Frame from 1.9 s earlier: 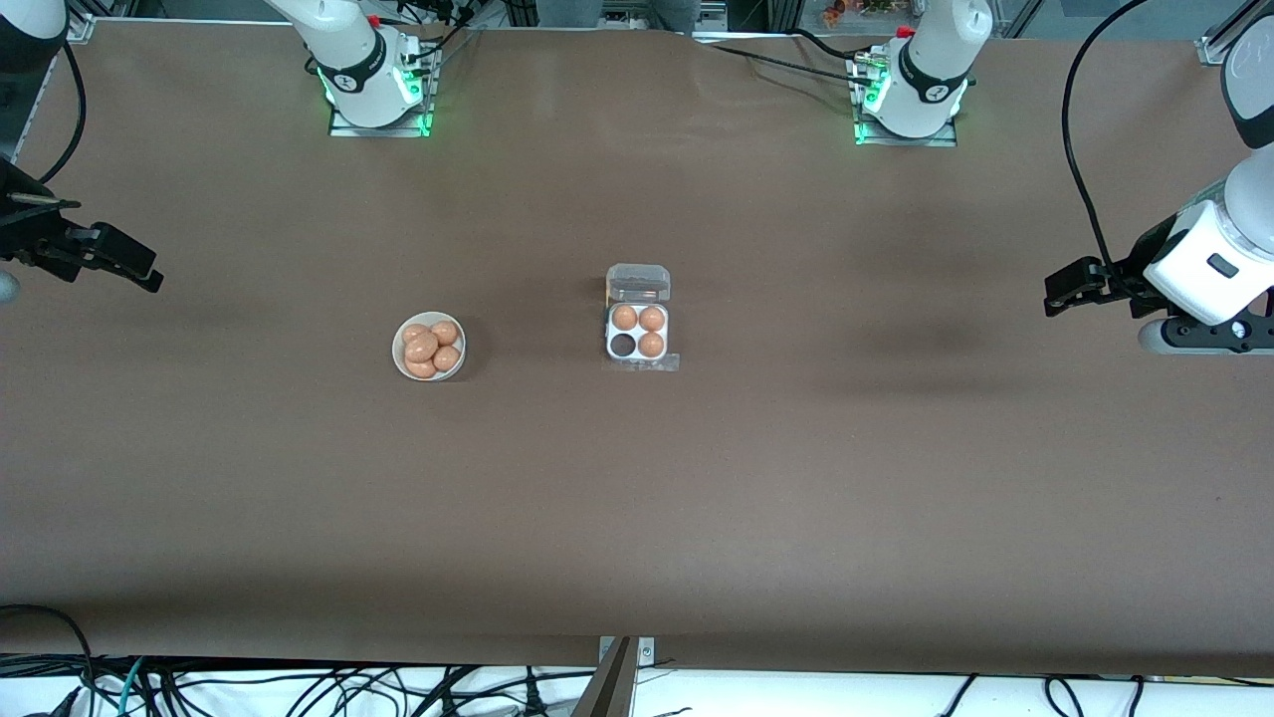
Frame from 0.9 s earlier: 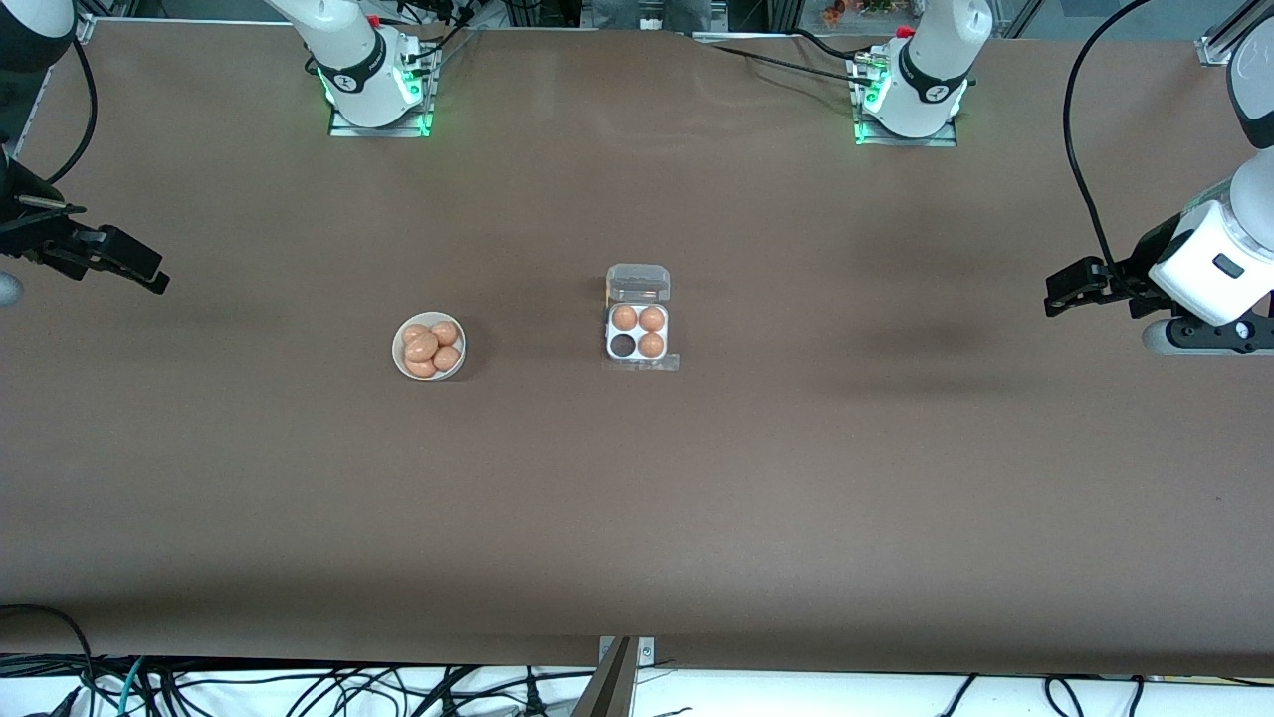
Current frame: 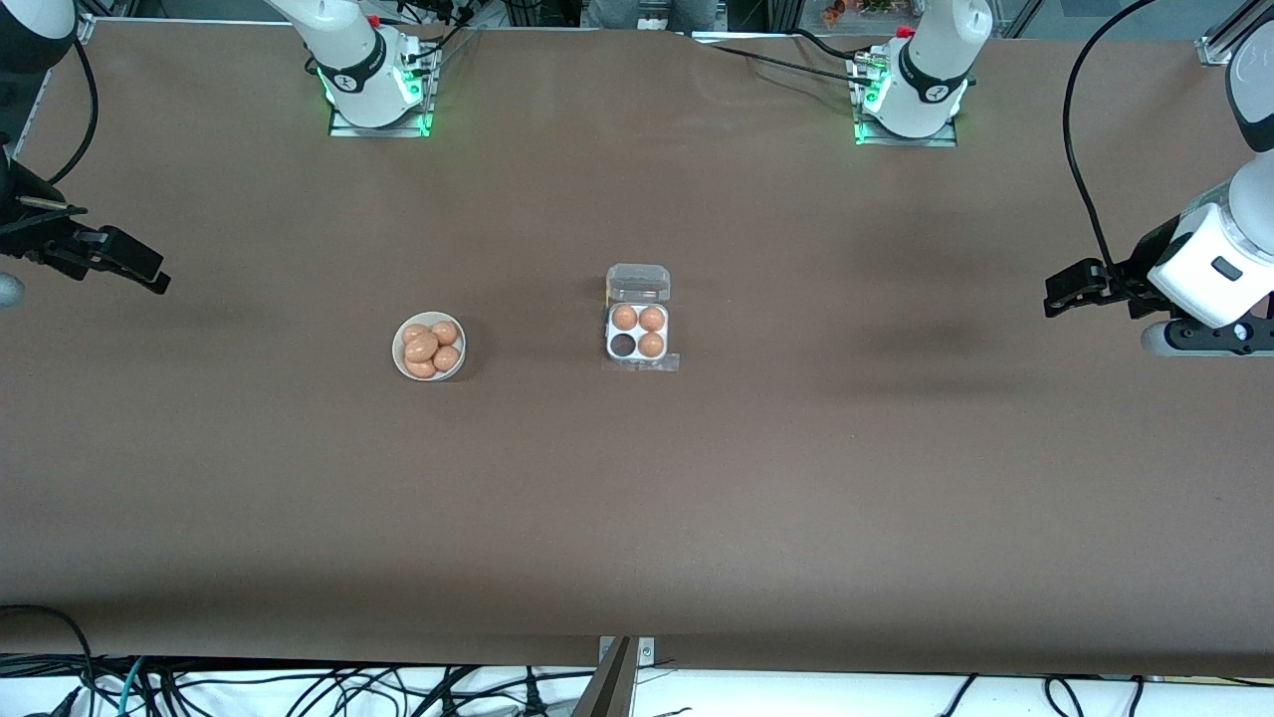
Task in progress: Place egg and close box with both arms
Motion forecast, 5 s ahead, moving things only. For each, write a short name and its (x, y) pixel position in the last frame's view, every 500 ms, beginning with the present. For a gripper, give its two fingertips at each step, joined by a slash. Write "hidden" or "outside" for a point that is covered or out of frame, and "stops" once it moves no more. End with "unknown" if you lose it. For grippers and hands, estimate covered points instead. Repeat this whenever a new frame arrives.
robot's right gripper: (89, 274)/(162, 287) (90, 274)/(163, 287) (106, 280)/(178, 292) (186, 318)/(254, 328) (305, 362)/(358, 391) (401, 376)/(440, 412) (419, 352)/(455, 385) (410, 338)/(447, 371) (401, 331)/(438, 366) stops

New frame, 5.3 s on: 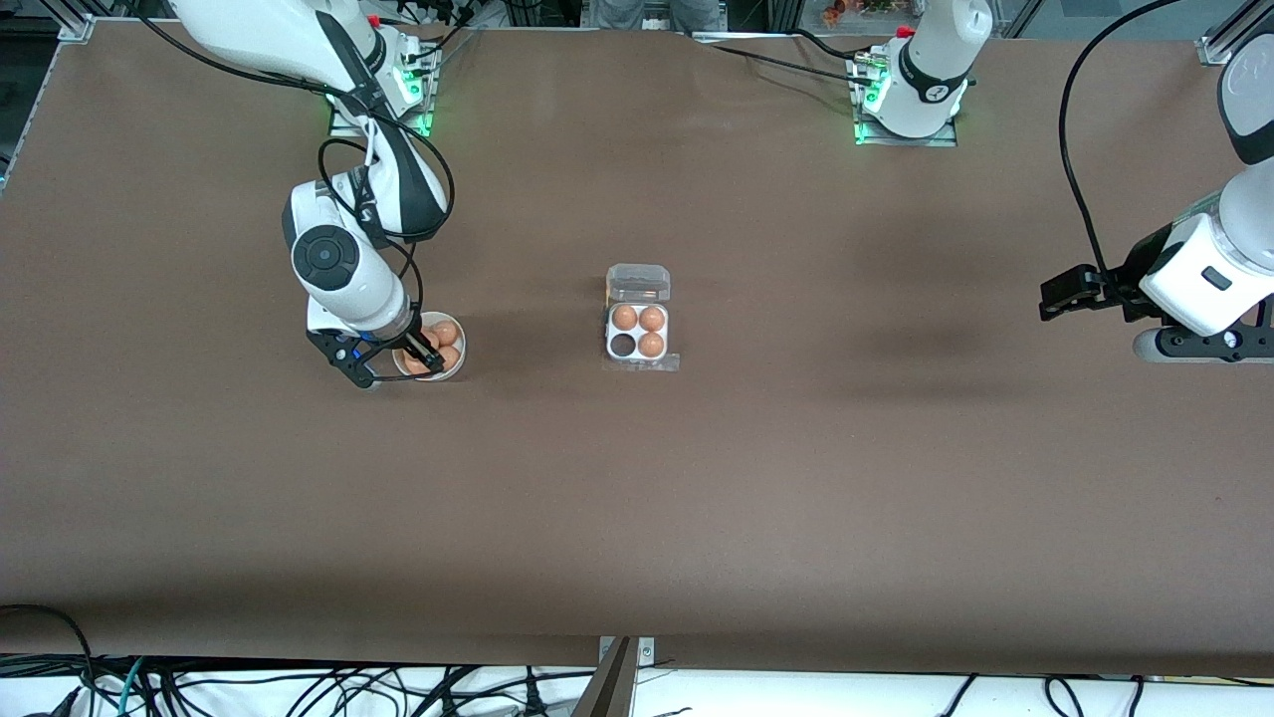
brown egg: (420, 347) (420, 347) (420, 347) (414, 349) (468, 370) (527, 385) (577, 368) (597, 356) (615, 345) (625, 334) (629, 327)
robot's left gripper: (1046, 312)/(1122, 312) (1045, 312)/(1122, 312) (1045, 312)/(1122, 312) (1045, 312)/(1122, 313) (1045, 312)/(1122, 313) (1045, 312)/(1122, 313) (1045, 312)/(1122, 313) (1045, 312)/(1122, 313) (1042, 315)/(1118, 315) (1024, 310)/(1097, 311) (1005, 308)/(1040, 310)
robot's right gripper: (407, 338)/(432, 362) (411, 341)/(430, 359) (409, 343)/(429, 359) (385, 347)/(406, 363) (453, 364)/(471, 384) (521, 380)/(532, 404) (571, 360)/(583, 382) (597, 351)/(611, 368) (611, 340)/(625, 356) (618, 333)/(633, 348) (626, 322)/(642, 336)

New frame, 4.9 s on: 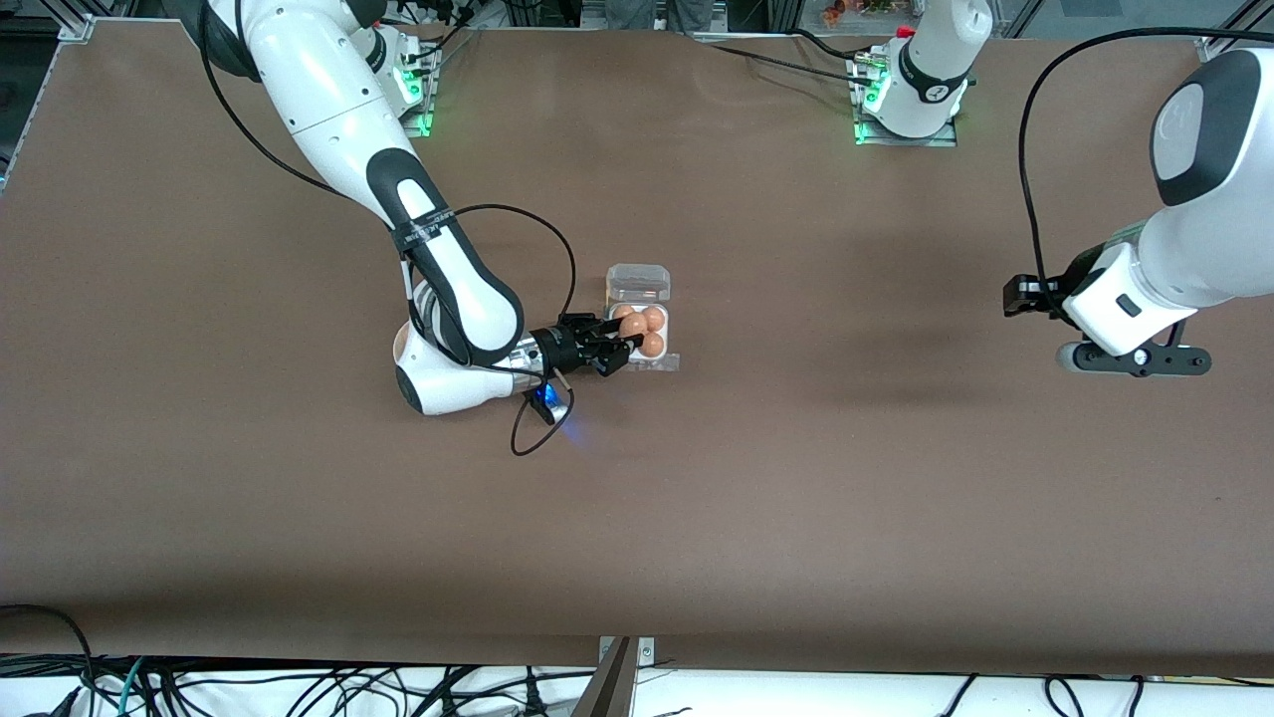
robot's left gripper: (1008, 307)/(1051, 309) (1002, 308)/(1036, 310) (934, 298)/(954, 299) (786, 257)/(788, 257) (711, 237)/(712, 237) (677, 233)/(678, 233) (656, 243)/(656, 243) (649, 263)/(650, 263) (654, 313)/(658, 312) (738, 400)/(778, 388) (868, 436)/(931, 413)
robot's right gripper: (626, 322)/(641, 337) (623, 321)/(641, 337) (608, 330)/(632, 353) (539, 353)/(569, 382) (428, 363)/(470, 384) (293, 370)/(351, 390) (171, 352)/(241, 371) (56, 287)/(128, 307) (104, 285)/(177, 299) stops

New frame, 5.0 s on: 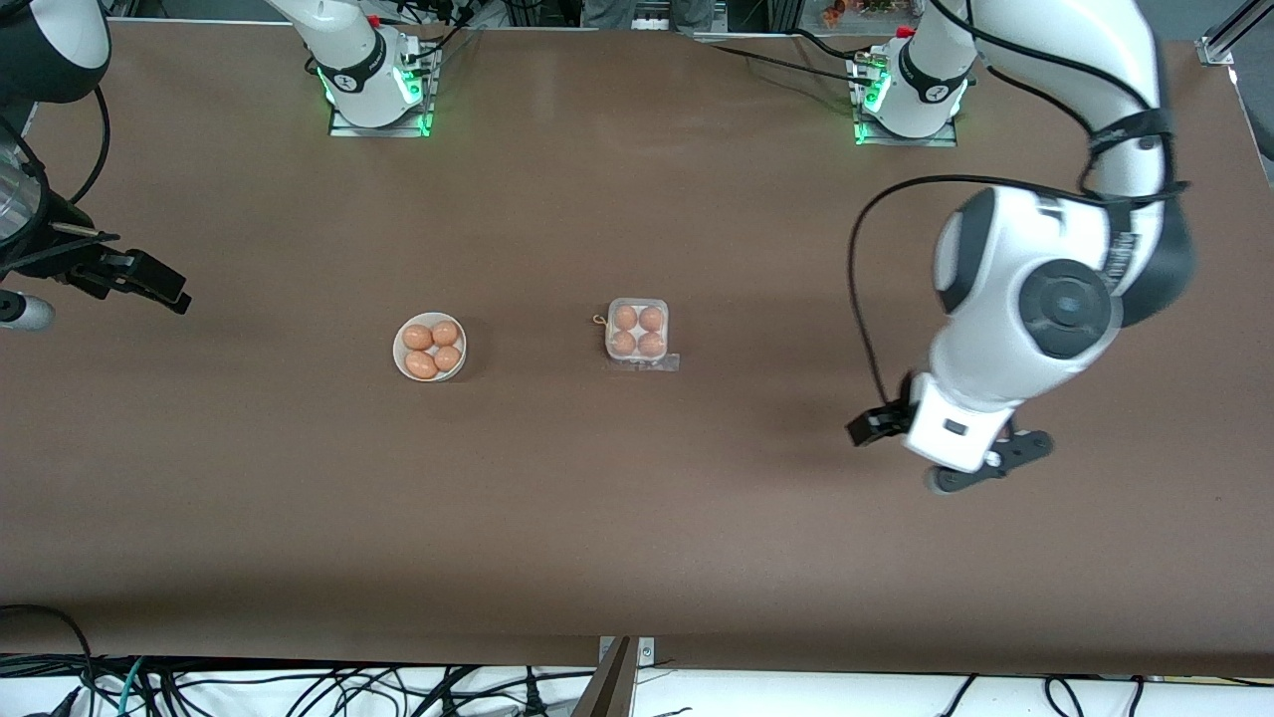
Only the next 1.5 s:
robot's left gripper: (860, 436)/(922, 412) (1014, 411)/(1081, 394) (1066, 309)/(1142, 302) (1081, 244)/(1156, 241)

